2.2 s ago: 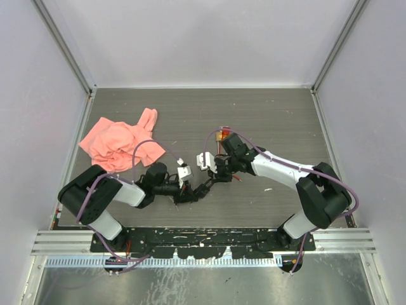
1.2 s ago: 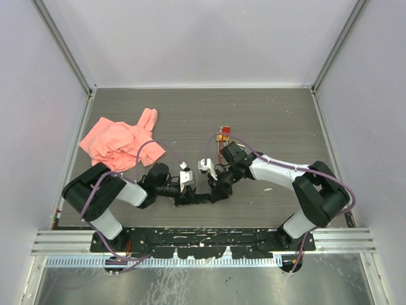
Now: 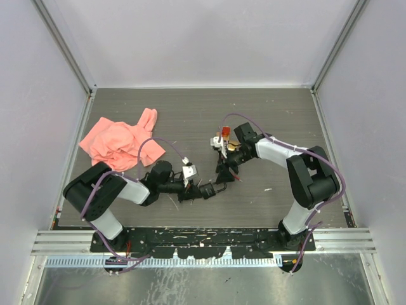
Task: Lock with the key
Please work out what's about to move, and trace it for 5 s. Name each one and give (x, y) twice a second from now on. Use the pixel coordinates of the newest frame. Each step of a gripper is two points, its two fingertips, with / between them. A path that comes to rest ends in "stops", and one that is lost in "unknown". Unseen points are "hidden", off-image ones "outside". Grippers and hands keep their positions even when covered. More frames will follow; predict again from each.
black padlock: (211, 189) (211, 189) (211, 189) (210, 192) (208, 193) (204, 192) stops
bunch of keys: (192, 200) (192, 200) (192, 200) (191, 201) (190, 204) hidden hidden hidden hidden (183, 204) hidden
robot's left gripper: (201, 194)/(201, 195) (201, 194)/(201, 195) (201, 194)/(202, 195) (201, 196)/(202, 197) (199, 199)/(199, 200) (195, 197)/(196, 198) (192, 186)/(198, 203) (191, 181)/(199, 199) (202, 186)/(205, 196) (203, 193)/(205, 198) (199, 191)/(200, 197)
robot's right gripper: (217, 182)/(216, 172) (221, 183)/(222, 174) (221, 187)/(221, 186) (220, 189)/(220, 188) (217, 191)/(217, 189) (214, 188)/(214, 186) (214, 186)/(214, 184) (214, 186)/(214, 185) (214, 188)/(214, 186) (214, 188)/(214, 187) (216, 184)/(214, 173)

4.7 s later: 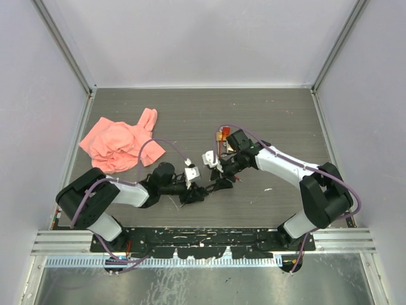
black padlock: (205, 190) (203, 190) (203, 188) (206, 185) (212, 183) (216, 184) (215, 180) (211, 180) (213, 181) (215, 185) (215, 186)
bunch of keys: (183, 204) hidden hidden hidden hidden hidden (207, 195) (194, 197) (194, 198) hidden hidden
robot's left gripper: (202, 192)/(203, 197) (199, 191)/(200, 197) (199, 191)/(200, 196) (204, 186)/(206, 191) (217, 182)/(218, 187) (222, 188)/(223, 195) (220, 166)/(223, 172) (213, 179)/(215, 185) (216, 183)/(218, 189) (219, 184)/(221, 191) (219, 185)/(220, 191)
robot's right gripper: (214, 189)/(212, 180) (215, 187)/(213, 178) (211, 186)/(211, 185) (212, 178)/(211, 177) (213, 176)/(213, 174) (217, 188)/(216, 186) (210, 171)/(209, 169) (209, 182)/(208, 180) (209, 183)/(209, 181) (214, 183)/(213, 181) (220, 185)/(218, 176)

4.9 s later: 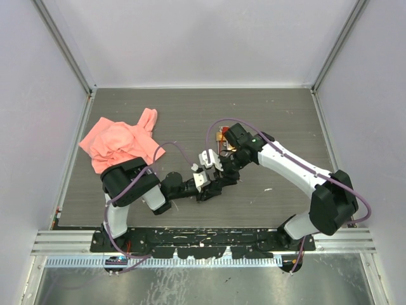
robot's left gripper: (219, 185)/(221, 191) (219, 185)/(221, 191) (219, 185)/(221, 191) (219, 185)/(221, 191) (219, 185)/(221, 191) (219, 185)/(221, 191) (218, 185)/(220, 191) (218, 185)/(220, 192) (216, 188)/(218, 195) (214, 187)/(216, 193) (207, 178)/(209, 184)
robot's right gripper: (219, 186)/(217, 179) (219, 181)/(217, 172) (217, 186)/(215, 180) (216, 185)/(214, 180) (215, 183)/(215, 182) (216, 187)/(216, 186) (216, 186)/(216, 185) (219, 186)/(219, 185) (239, 196)/(239, 195) (234, 179)/(234, 175) (225, 179)/(223, 159)

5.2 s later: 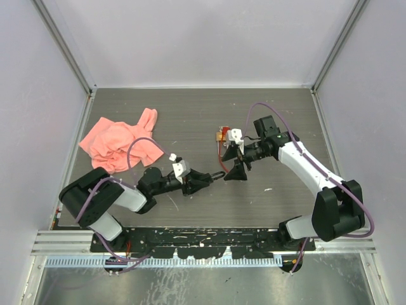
black padlock: (212, 177) (209, 175) (209, 177) (210, 179) (211, 180) (211, 182) (209, 184) (206, 189) stops
bunch of keys: hidden hidden hidden (204, 193) (202, 194) hidden hidden (197, 207) stops
robot's left gripper: (207, 176)/(209, 182) (207, 173)/(209, 179) (206, 171)/(210, 182) (209, 168)/(213, 184) (213, 177)/(214, 188) (214, 183)/(214, 188) (210, 186)/(211, 191) (207, 192)/(208, 197) stops
robot's right gripper: (224, 178)/(222, 160) (219, 173)/(218, 168) (218, 173)/(218, 171) (220, 174)/(219, 173) (219, 175)/(219, 173) (220, 177)/(219, 176) (216, 181)/(216, 179) (214, 187)/(213, 186) (211, 190)/(211, 188) (209, 192)/(209, 191) (205, 194)/(205, 193)

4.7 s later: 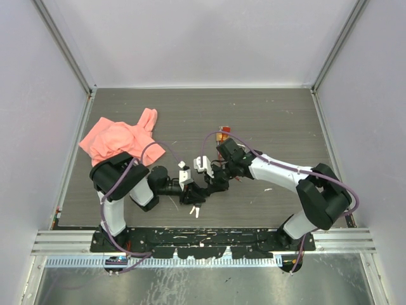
black padlock: (204, 192) (208, 191) (212, 190) (212, 189) (211, 189) (210, 190) (208, 191) (205, 192) (206, 191) (210, 189) (211, 189)
robot's right gripper: (207, 194)/(207, 192) (205, 193)/(205, 190) (216, 183)/(216, 167) (223, 190)/(223, 182) (220, 188)/(220, 187) (217, 190)/(217, 189) (214, 192)/(214, 190) (209, 195)/(209, 193) (207, 193)/(207, 191) (212, 178)/(213, 165) (224, 185)/(224, 175)

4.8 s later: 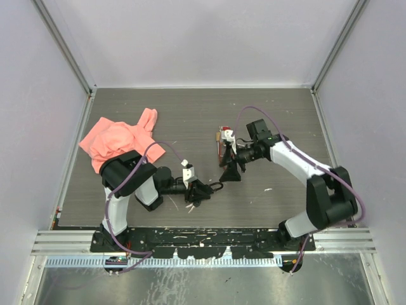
robot's right gripper: (220, 180)/(220, 166) (225, 186)/(225, 178) (221, 186)/(221, 181) (220, 186)/(220, 184) (221, 184)/(221, 182) (221, 184)/(221, 183) (217, 186)/(217, 184) (216, 187)/(216, 186) (214, 188)/(213, 187) (214, 200)/(214, 198) (213, 188)/(213, 187)

